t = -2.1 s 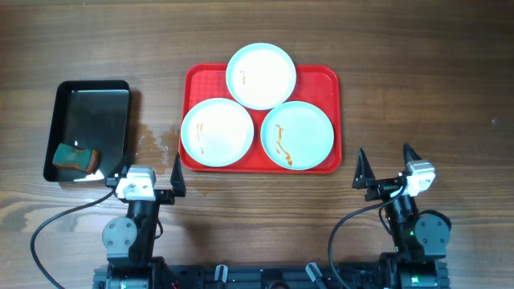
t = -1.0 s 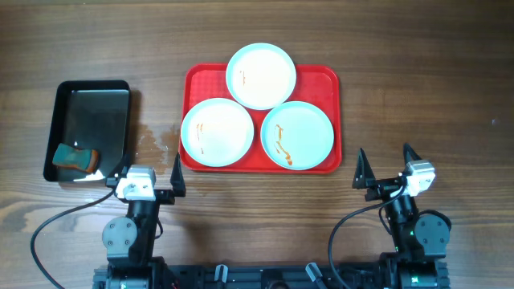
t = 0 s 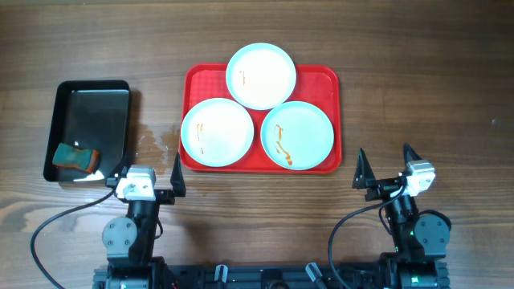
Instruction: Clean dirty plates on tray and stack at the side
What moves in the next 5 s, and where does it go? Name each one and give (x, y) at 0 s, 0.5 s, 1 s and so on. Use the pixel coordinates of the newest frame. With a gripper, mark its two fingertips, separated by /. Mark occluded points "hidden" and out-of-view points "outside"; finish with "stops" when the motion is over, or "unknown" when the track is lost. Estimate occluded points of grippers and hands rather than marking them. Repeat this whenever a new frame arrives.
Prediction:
robot's left gripper: (132, 152)/(176, 156) (132, 152)/(176, 156) (132, 152)/(176, 156) (132, 152)/(176, 156) (157, 150)/(198, 163) (213, 174)/(234, 218) (151, 127)/(188, 132) (97, 121)/(133, 99) (55, 154)/(76, 123) (65, 165)/(84, 138) (65, 166)/(81, 142)

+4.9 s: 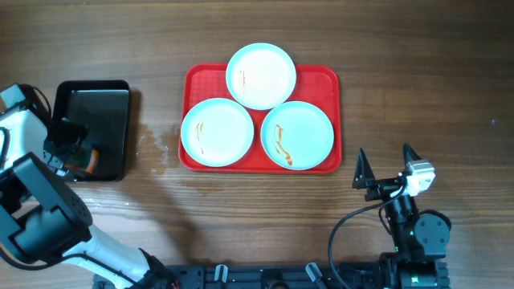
green and orange sponge: (80, 159) (82, 159) (81, 152) (80, 146) (82, 142) (93, 149) (84, 137) (81, 118) (86, 122) (94, 133) (147, 93)
robot's left gripper: (65, 168)/(82, 142) (70, 171)/(85, 147) (72, 168)/(83, 150) (79, 160)/(79, 160) (77, 140)/(77, 139) (82, 156)/(98, 135) (88, 144)/(88, 144) (68, 101)/(68, 101) (77, 111)/(77, 111) (88, 124)/(88, 124) (165, 93)/(165, 93)

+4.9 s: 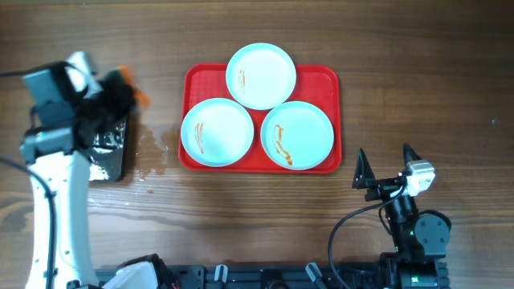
green and orange sponge: (131, 88) (213, 112) (209, 123) (205, 124) (203, 124) (205, 125) (213, 126) (222, 131) (204, 134) (202, 133) (204, 130)
robot's left gripper: (139, 90)/(139, 90) (213, 114)/(214, 114) (210, 127)/(210, 127) (204, 127)/(204, 127) (204, 128)/(204, 128) (204, 128)/(204, 128) (211, 129)/(211, 129) (225, 136)/(225, 136) (197, 134)/(197, 134) (222, 128)/(222, 128) (217, 126)/(217, 126)
robot's right gripper: (361, 149)/(403, 144) (357, 150)/(372, 151) (350, 116)/(367, 122) (275, 79)/(312, 77) (245, 108)/(258, 106) (246, 123)/(256, 120) (251, 121)/(252, 120) (252, 122)/(252, 121) (252, 124)/(253, 124) stops

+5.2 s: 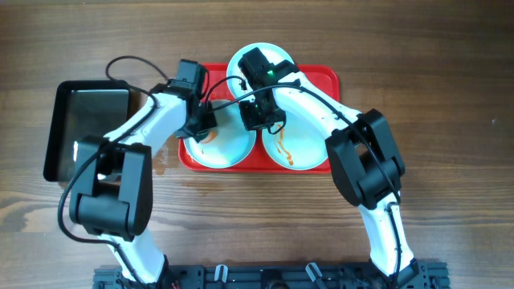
green and orange sponge: (206, 129) (206, 139) (207, 140) (209, 138) (208, 141) (207, 145) (201, 141) (214, 131) (219, 129) (208, 133) (197, 142)
robot's left gripper: (201, 133)/(201, 132) (200, 148)/(200, 148) (234, 136)/(234, 136) (204, 139)/(204, 139) (212, 148)/(212, 148) (217, 152)/(217, 152) (188, 140)/(188, 140) (212, 127)/(212, 127) (238, 130)/(238, 130) (214, 136)/(214, 136) (191, 143)/(191, 143)

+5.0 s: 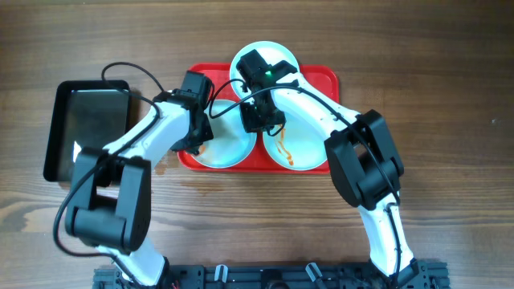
green and orange sponge: (196, 142) (207, 135) (204, 137) (202, 137) (202, 137) (203, 136) (218, 144) (215, 144) (203, 146) hidden hidden
pale blue plate: (221, 134) (242, 113) (255, 91) (245, 81) (240, 90) (231, 116) (223, 122) (221, 130) stops
robot's left gripper: (191, 143)/(192, 143) (205, 132)/(205, 132) (203, 134)/(203, 134) (201, 134)/(201, 134) (201, 134)/(201, 134) (202, 132)/(202, 132) (219, 141)/(219, 141) (213, 142)/(214, 142) (196, 143)/(196, 143) (187, 122)/(188, 122) (217, 142)/(217, 142)
robot's right gripper: (255, 129)/(256, 129) (277, 102)/(277, 102) (283, 77)/(283, 77) (276, 61)/(276, 61) (266, 87)/(266, 87) (263, 110)/(263, 110) (256, 117)/(257, 117) (255, 128)/(255, 128) (252, 128)/(253, 128) stops

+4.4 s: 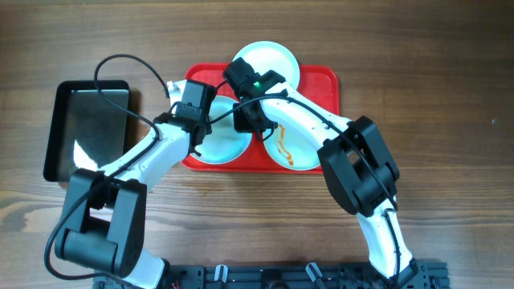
green and orange sponge: hidden hidden hidden hidden (181, 105) hidden (221, 145) (215, 137) (208, 134) (201, 139) (194, 143)
pale blue plate: (217, 130) (217, 130) (217, 130) (216, 130) (217, 130) (217, 132) (215, 133) (215, 133) (218, 129) (226, 118) (235, 107)
robot's left gripper: (187, 123)/(187, 123) (215, 140)/(215, 140) (211, 139)/(211, 139) (187, 131)/(187, 131) (187, 114)/(187, 114) (218, 143)/(218, 143) (214, 145)/(214, 145) (217, 144)/(217, 144) (189, 127)/(189, 127) (194, 149)/(194, 149) (204, 136)/(204, 136)
robot's right gripper: (251, 128)/(251, 128) (251, 128)/(251, 128) (251, 128)/(251, 128) (251, 128)/(251, 128) (250, 128)/(251, 128) (252, 130)/(252, 130) (250, 132)/(250, 132) (250, 132)/(250, 132) (250, 132)/(250, 132) (248, 131)/(248, 131) (263, 114)/(263, 114)

